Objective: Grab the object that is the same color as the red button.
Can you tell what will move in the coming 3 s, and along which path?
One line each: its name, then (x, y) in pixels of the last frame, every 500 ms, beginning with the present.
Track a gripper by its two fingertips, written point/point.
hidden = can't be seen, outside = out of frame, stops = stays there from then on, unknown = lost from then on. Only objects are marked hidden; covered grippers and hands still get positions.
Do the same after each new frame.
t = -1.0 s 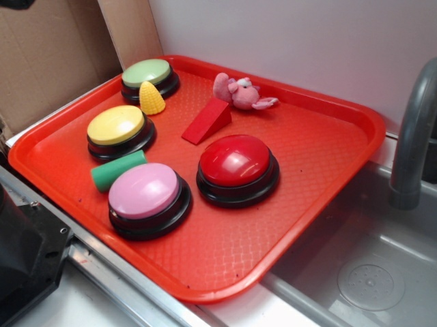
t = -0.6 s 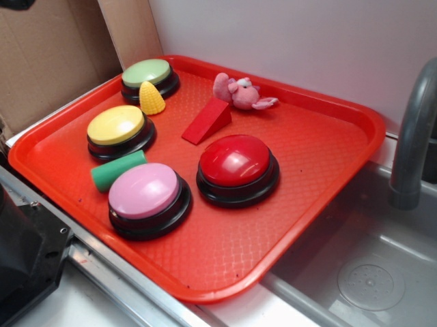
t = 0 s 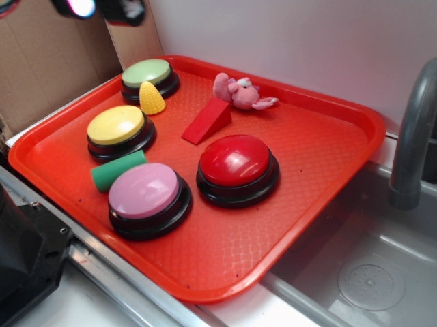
red wedge block: (208, 121) (208, 121) (208, 121) (209, 120) (207, 120) (204, 114) (189, 69)
robot's right gripper: (91, 23)/(130, 28) (170, 62)/(213, 67) (196, 91)/(236, 101) (198, 107)/(236, 117) (195, 114)/(235, 123) (199, 114)/(231, 121) (194, 63)/(224, 73)

